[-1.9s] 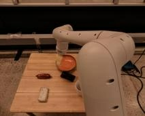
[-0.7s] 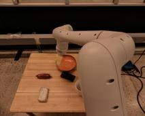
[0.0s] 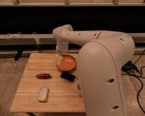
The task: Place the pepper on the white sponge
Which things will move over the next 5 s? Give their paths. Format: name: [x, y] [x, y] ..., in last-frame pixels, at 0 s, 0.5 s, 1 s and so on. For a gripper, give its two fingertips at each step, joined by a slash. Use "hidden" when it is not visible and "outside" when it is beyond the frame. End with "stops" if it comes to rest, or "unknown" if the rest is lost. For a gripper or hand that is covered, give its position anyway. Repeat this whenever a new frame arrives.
robot's right gripper: [58, 65]/[63, 54] [58, 65]/[63, 54] [58, 65]/[63, 54] [58, 65]/[63, 54] [58, 65]/[63, 54] [58, 65]/[63, 54] [58, 65]/[63, 54] [58, 65]/[63, 54] [57, 66]/[61, 54] [43, 74]/[46, 60] [36, 78]/[38, 65]

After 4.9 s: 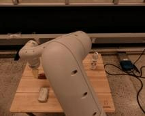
dark red pepper: [43, 76] [43, 76] [43, 76] [43, 76] [44, 76] [45, 74] [46, 78] [48, 85] [43, 90] [41, 92] [41, 92]
robot's right gripper: [36, 78]/[38, 64] [39, 80]/[40, 67] [40, 80]/[42, 68] [42, 81]/[44, 69] [44, 80]/[45, 72] [46, 76]/[46, 74] [47, 77]/[47, 77] [50, 85]/[50, 84] [45, 91]/[45, 90] [42, 92]/[41, 91] [43, 94]/[42, 91]

